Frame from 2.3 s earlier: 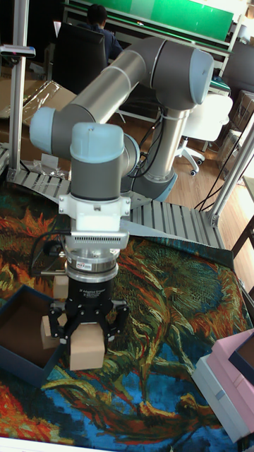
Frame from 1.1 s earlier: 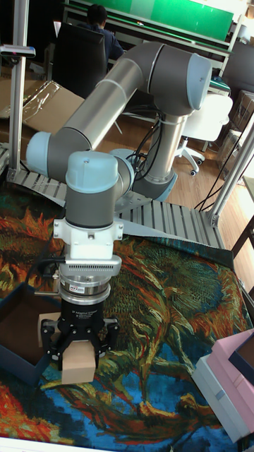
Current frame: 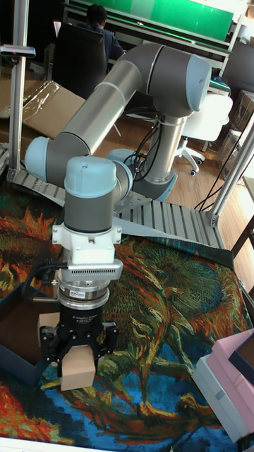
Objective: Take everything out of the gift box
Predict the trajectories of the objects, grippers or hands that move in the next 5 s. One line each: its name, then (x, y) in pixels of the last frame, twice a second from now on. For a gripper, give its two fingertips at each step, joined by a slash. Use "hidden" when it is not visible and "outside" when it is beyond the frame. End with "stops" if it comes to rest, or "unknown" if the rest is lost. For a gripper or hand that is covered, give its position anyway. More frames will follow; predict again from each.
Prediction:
small wooden cube: (51, 330) (51, 330) (50, 329) (50, 329) (50, 329) (50, 329) (50, 329) (49, 330) (48, 330) (47, 330) (46, 317)
black two-finger gripper: (60, 376)/(96, 372) (56, 372)/(102, 365) (50, 360)/(93, 353) (42, 346)/(81, 340) (38, 338)/(74, 332) (34, 330)/(68, 325) (29, 322)/(62, 317) (30, 327)/(62, 321) (32, 332)/(62, 327) (33, 336)/(62, 332) (31, 324)/(61, 319)

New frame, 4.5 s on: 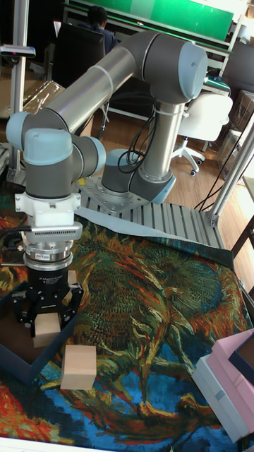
small wooden cube: (47, 330) (46, 317) (52, 306) (70, 300) (87, 297) (95, 306) (101, 313) (98, 312) (87, 314) (75, 316) (67, 320)
dark blue gift box: (24, 331) (24, 331) (25, 331) (26, 330) (28, 328) (35, 324) (38, 323) (25, 331) (19, 333) (14, 333) (9, 333)
black two-finger gripper: (33, 336)/(62, 332) (31, 324)/(61, 319) (37, 313)/(67, 310) (56, 306)/(85, 304) (72, 302)/(101, 301) (80, 310)/(109, 310) (86, 317)/(115, 316) (84, 316)/(113, 316) (73, 318)/(102, 318) (61, 321)/(90, 321) (52, 323)/(81, 322)

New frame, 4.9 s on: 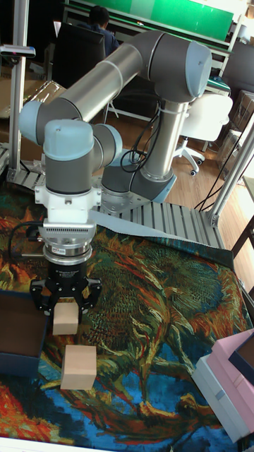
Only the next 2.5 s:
small wooden cube: (65, 319) (73, 326) (81, 334) (82, 336) stops
dark blue gift box: (10, 334) (6, 332) (2, 330) stops
black two-finger gripper: (52, 324)/(80, 323) (54, 319)/(85, 318) (56, 315)/(91, 314) (56, 314)/(85, 313) (55, 313)/(74, 312) (55, 312)/(62, 312)

